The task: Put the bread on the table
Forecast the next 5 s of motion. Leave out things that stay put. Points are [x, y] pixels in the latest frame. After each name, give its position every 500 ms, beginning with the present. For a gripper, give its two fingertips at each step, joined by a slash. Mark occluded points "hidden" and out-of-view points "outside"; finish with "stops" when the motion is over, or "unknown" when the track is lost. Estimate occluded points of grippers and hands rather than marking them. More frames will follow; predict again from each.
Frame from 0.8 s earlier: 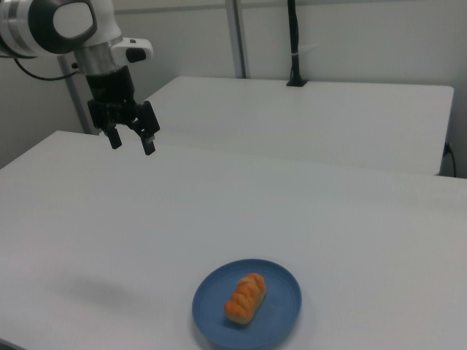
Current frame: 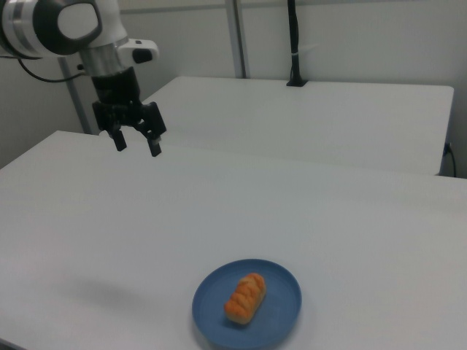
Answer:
golden bread roll: [245, 298] [245, 298] [245, 298] [245, 298] [245, 298] [243, 277] [239, 246] [223, 197] [189, 168] [173, 158] [164, 154]
gripper: [156, 153]/[124, 149] [202, 177]/[167, 170] [246, 244]/[209, 235] [255, 293]/[219, 283] [258, 306]/[230, 298] [251, 301]/[241, 298] [245, 253]/[234, 251] [234, 203]/[223, 201] [183, 170]/[174, 169] [156, 159]/[147, 158] [174, 156]/[166, 154]

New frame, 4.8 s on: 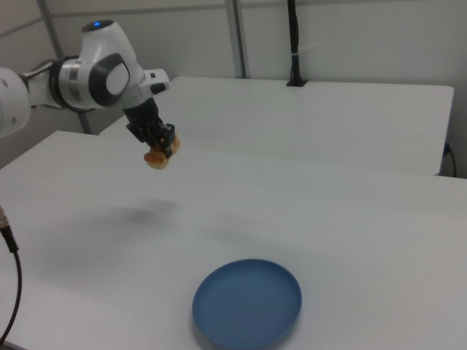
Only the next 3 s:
golden bread roll: [162, 150] [169, 163] [177, 175] [181, 182] stops
gripper: [168, 155]/[160, 153] [183, 166]/[175, 163] [185, 178]/[173, 175] [190, 186]/[170, 182] [193, 173]/[169, 168] [197, 157]/[172, 152] [196, 160]/[165, 156]

